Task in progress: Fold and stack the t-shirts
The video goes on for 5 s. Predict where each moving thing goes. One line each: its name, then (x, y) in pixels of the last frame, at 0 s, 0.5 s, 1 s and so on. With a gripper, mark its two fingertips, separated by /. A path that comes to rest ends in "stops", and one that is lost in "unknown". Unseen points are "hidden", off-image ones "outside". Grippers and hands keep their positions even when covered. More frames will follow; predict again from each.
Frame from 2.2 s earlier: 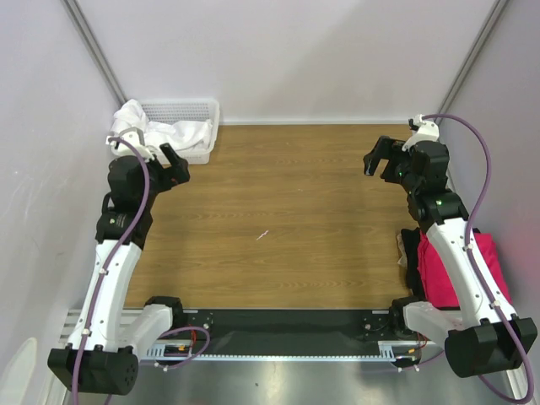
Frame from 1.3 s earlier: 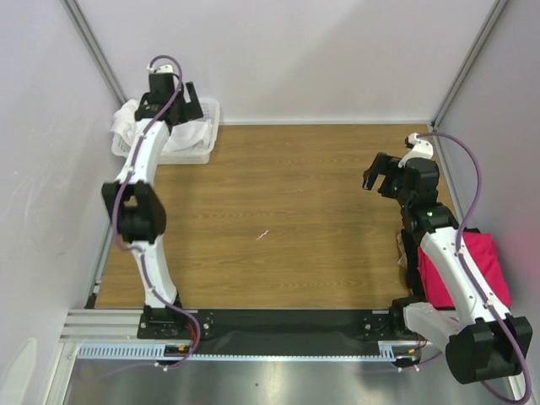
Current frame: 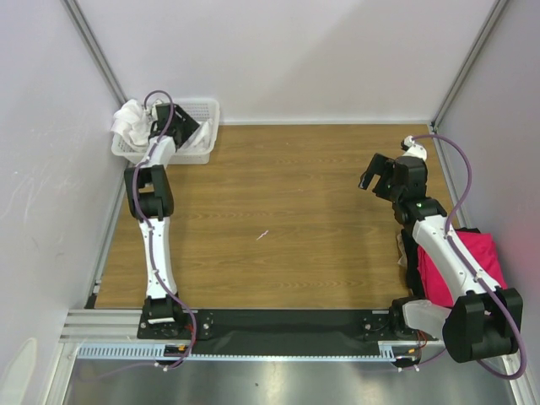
white t-shirt: (159, 130) (158, 129) (178, 151) (208, 185) (238, 219) (254, 232) (261, 233) (261, 235) (249, 238) stops
robot's left gripper: (187, 138)/(198, 126) (193, 135)/(193, 135) (180, 100)/(180, 100) (170, 56)/(170, 56) (224, 151)/(224, 151) (288, 180)/(288, 180) (266, 164)/(266, 164) (200, 226)/(200, 226) (173, 243)/(198, 224) (202, 248)/(226, 242) (207, 249)/(223, 247)
robot's right gripper: (363, 177)/(389, 186) (362, 177)/(389, 187) (357, 173)/(383, 182) (350, 165)/(376, 171) (356, 175)/(382, 183) (363, 188)/(389, 200) (372, 189)/(398, 202) (343, 198)/(369, 206) (304, 215)/(329, 214) (286, 213)/(306, 210) (275, 224)/(294, 219)

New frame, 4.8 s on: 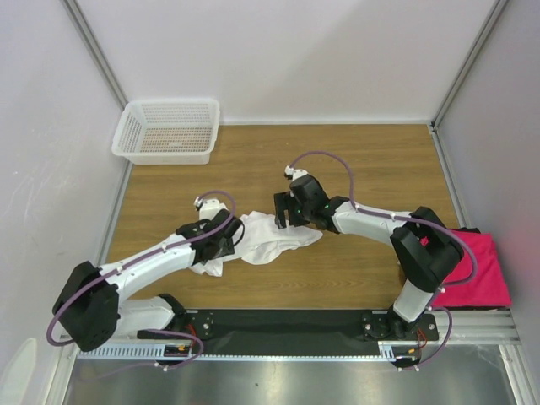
white t-shirt: (250, 240) (252, 239) (266, 233) (285, 232) (283, 239) (280, 240) (280, 240) (280, 240) (280, 240) (270, 238) (273, 218)
robot's left gripper: (206, 250)/(225, 247) (212, 248)/(213, 248) (205, 231)/(205, 231) (186, 228)/(186, 228) (173, 246)/(188, 232) (204, 223)/(228, 216) (229, 215)/(253, 216) (242, 207)/(254, 208) (238, 208)/(238, 208) (218, 183)/(218, 183) (219, 155)/(219, 155)
robot's right gripper: (276, 221)/(297, 216) (283, 224)/(287, 223) (304, 220)/(304, 220) (346, 227)/(346, 227) (359, 239)/(359, 239) (342, 222)/(359, 225) (337, 220)/(356, 223) (337, 216)/(355, 219) (325, 218)/(343, 221) (329, 220)/(329, 220) (348, 197)/(348, 197)

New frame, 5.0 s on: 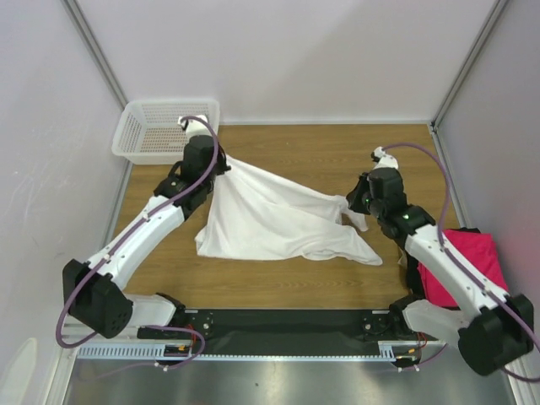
white t-shirt: (273, 218) (297, 203) (301, 196) (294, 197) (302, 180) (320, 145) (305, 180) (297, 222) (295, 237) stops
robot's left gripper: (219, 154)/(219, 154) (213, 139)/(213, 139) (204, 144)/(204, 144) (194, 169)/(194, 169) (216, 124)/(216, 124) (221, 61)/(221, 61) (214, 136)/(214, 136) (190, 193)/(221, 190) (201, 195)/(231, 191) (228, 206)/(256, 206) (229, 220)/(256, 221)
robot's right gripper: (348, 197)/(348, 197) (365, 190)/(365, 190) (385, 148)/(385, 148) (378, 151)/(378, 151) (379, 135)/(379, 135) (413, 70)/(413, 70) (391, 150)/(391, 150) (357, 227)/(386, 231) (351, 215)/(378, 224) (343, 212)/(360, 217) (349, 216)/(350, 216)

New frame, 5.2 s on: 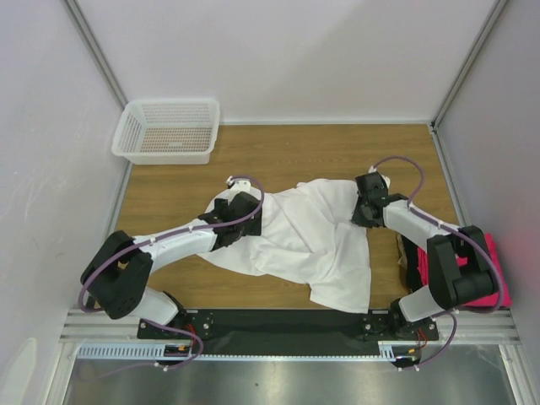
white t-shirt: (295, 238) (303, 241) (305, 242) (305, 242) (305, 242) (297, 245) (286, 251) (285, 250) (292, 245) (296, 250) (296, 254)
robot's left gripper: (229, 223)/(254, 224) (226, 226)/(251, 227) (227, 225)/(251, 226) (233, 217)/(252, 217) (242, 225)/(250, 225) (231, 230)/(231, 230) (216, 248)/(219, 248) (211, 240)/(228, 237) (231, 225)/(249, 224) (243, 209)/(261, 209) (246, 209)/(264, 210)
robot's right gripper: (359, 222)/(359, 222) (380, 244)/(380, 244) (368, 214)/(385, 224) (351, 215)/(368, 224) (347, 215)/(364, 224) (322, 227)/(341, 232) (303, 234)/(315, 235) (317, 218)/(317, 218) (329, 196)/(329, 196) (340, 262)/(346, 263) (351, 208)/(373, 218)

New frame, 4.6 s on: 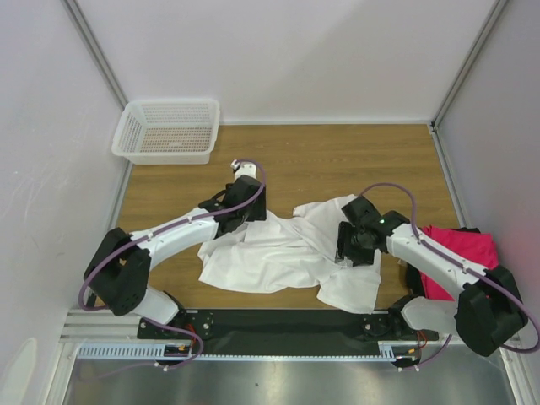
white t-shirt: (296, 254) (296, 254) (296, 254) (296, 254) (296, 254) (296, 254) (295, 254) (292, 251) (290, 249) stops
robot's left gripper: (244, 208)/(263, 209) (246, 209)/(265, 211) (242, 215)/(264, 217) (244, 215)/(266, 217) (254, 206)/(273, 207) (250, 204)/(267, 205) (256, 206)/(264, 207) (255, 190)/(255, 190) (240, 183)/(240, 183) (226, 178)/(226, 178) (219, 176)/(219, 176)
robot's right gripper: (337, 260)/(353, 263) (353, 203)/(376, 214) (350, 199)/(368, 206) (348, 210)/(348, 210) (350, 222)/(350, 222) (352, 229)/(352, 229) stops

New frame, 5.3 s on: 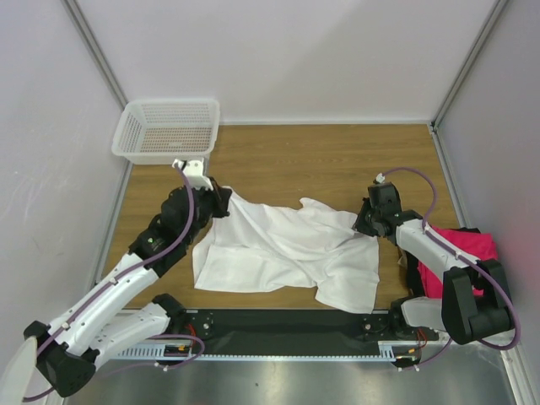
robot's left gripper: (230, 189)/(230, 189) (241, 246)/(241, 246) (226, 271)/(252, 271) (208, 256)/(231, 246) (199, 253)/(218, 239) (203, 249)/(218, 236) (207, 249)/(217, 240) (208, 247)/(216, 240) (210, 242)/(213, 239) (209, 239)/(209, 239) (205, 220)/(205, 220)

